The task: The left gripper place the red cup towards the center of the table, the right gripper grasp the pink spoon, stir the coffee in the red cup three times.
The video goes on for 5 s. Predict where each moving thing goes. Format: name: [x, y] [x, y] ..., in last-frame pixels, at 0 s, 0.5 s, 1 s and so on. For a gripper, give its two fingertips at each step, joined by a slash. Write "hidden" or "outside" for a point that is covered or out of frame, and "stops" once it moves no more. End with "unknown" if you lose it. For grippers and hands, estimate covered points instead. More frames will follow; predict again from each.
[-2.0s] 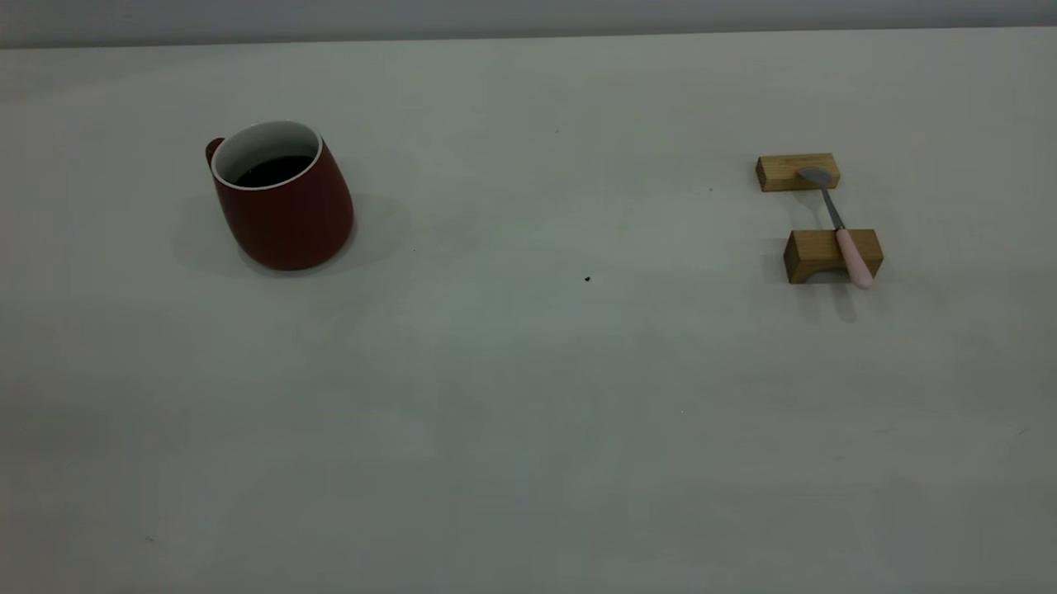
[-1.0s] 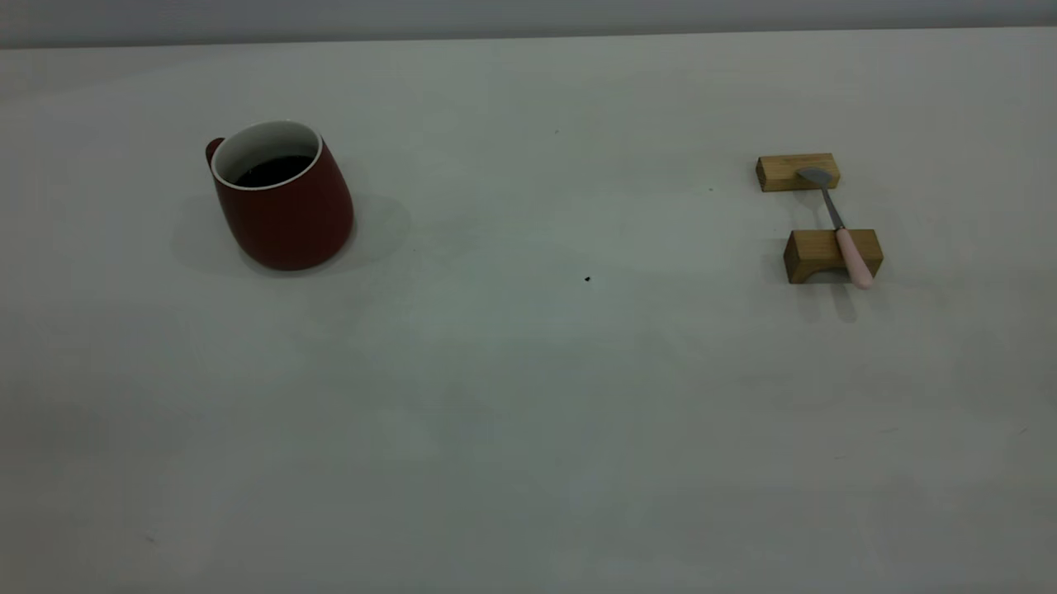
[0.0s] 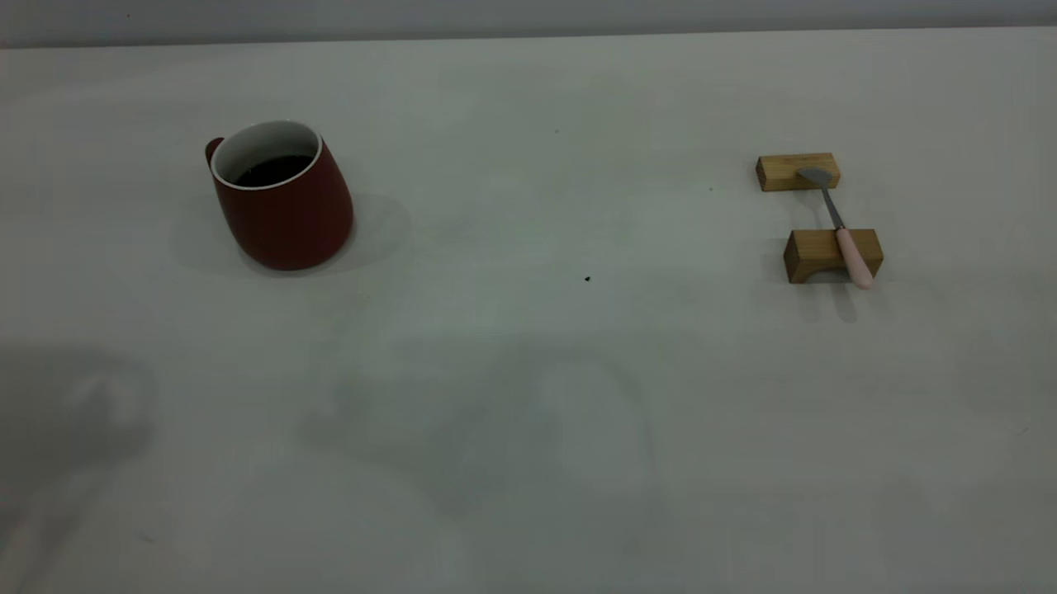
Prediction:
red cup: [282, 195] [282, 195] [282, 195] [282, 195] [299, 204] [341, 228] [347, 231] [347, 231] [353, 231] [426, 222] [506, 213]
robot's left gripper: outside outside/[2, 10] [118, 48]/[139, 76] [181, 140]/[179, 172] [225, 149]/[222, 181] [292, 159]/[289, 191] [241, 165]/[238, 195] [246, 190]/[244, 212] [264, 219]/[263, 241] [337, 214]/[337, 241] [429, 208]/[433, 240]

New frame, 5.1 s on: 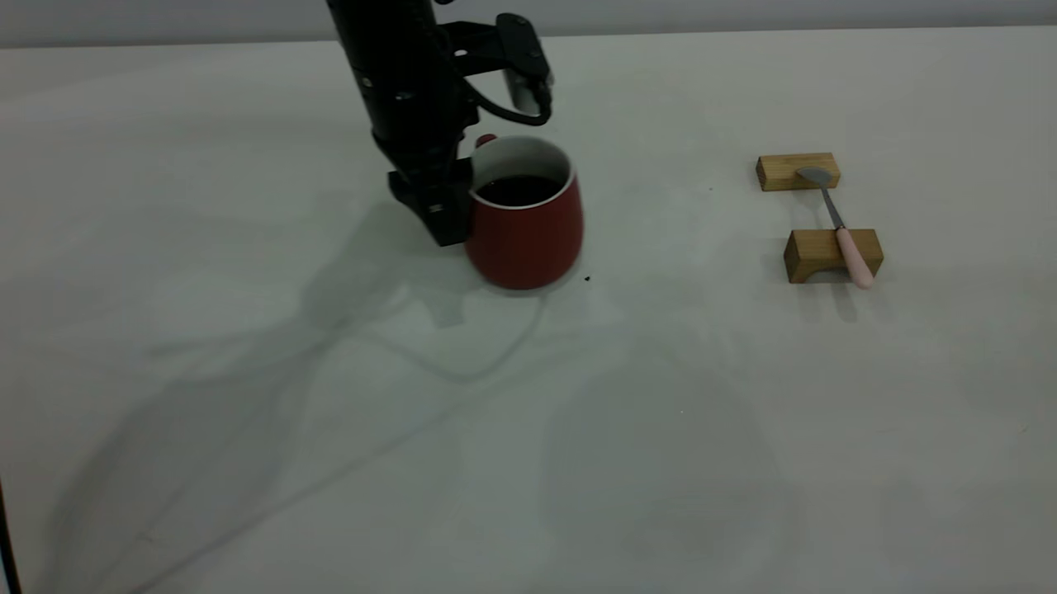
red cup: [524, 211] [548, 203] stops
robot's left gripper: [448, 204]/[453, 238] [441, 189]/[447, 223] outside outside outside outside outside outside stops
robot's right gripper: outside outside outside outside outside outside outside outside outside [915, 99]/[997, 101] [847, 201]/[925, 199]

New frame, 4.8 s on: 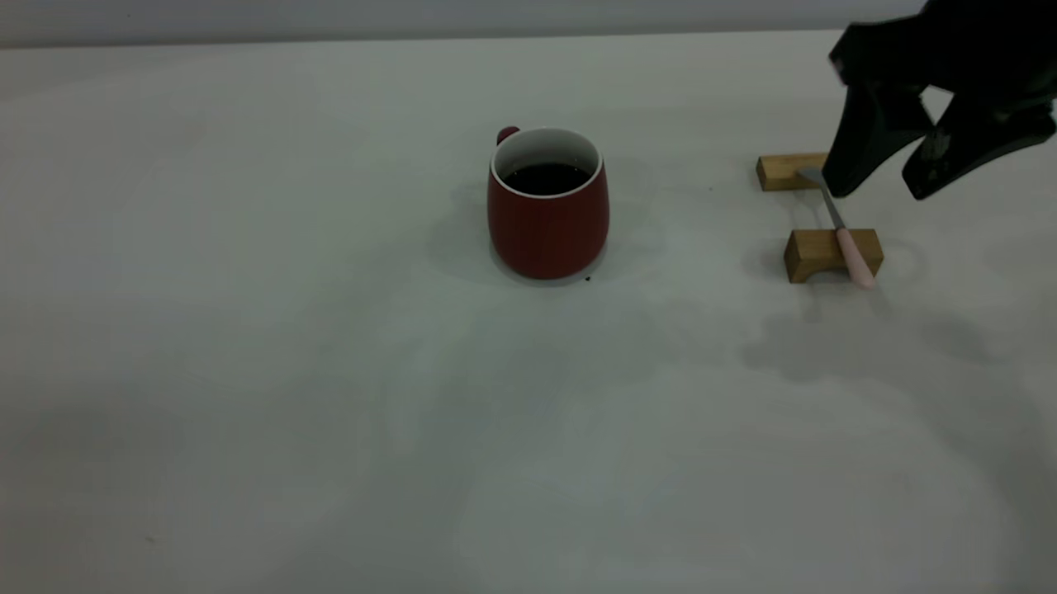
pink-handled spoon: [839, 228] [839, 228] [839, 228] [829, 228] [702, 53] [628, 48] [555, 43] [541, 78] [557, 131] [526, 141] [548, 167]
robot's right gripper: [837, 181]/[913, 182] [830, 241]/[904, 238] [809, 287]/[879, 286] [836, 298]/[852, 298] [699, 118]/[716, 125] outside outside outside/[484, 2] [517, 48]/[516, 59] [468, 52]/[467, 66] [509, 92]/[507, 104]

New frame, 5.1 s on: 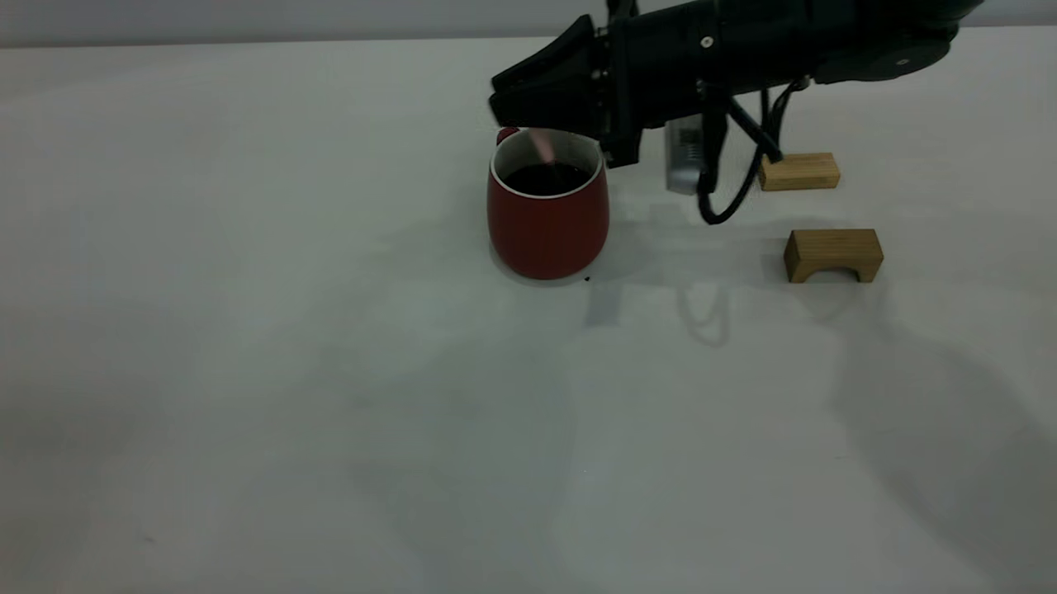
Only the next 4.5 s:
pink-handled spoon: [553, 172] [563, 148] [555, 143] [544, 143] [560, 163] [520, 157] [514, 165] stops
robot's right gripper: [496, 94]/[494, 107] [492, 59]/[491, 73] [488, 74]/[487, 87] [503, 58]/[502, 71] [532, 87]/[535, 118] [576, 65]/[641, 146] outside outside outside outside

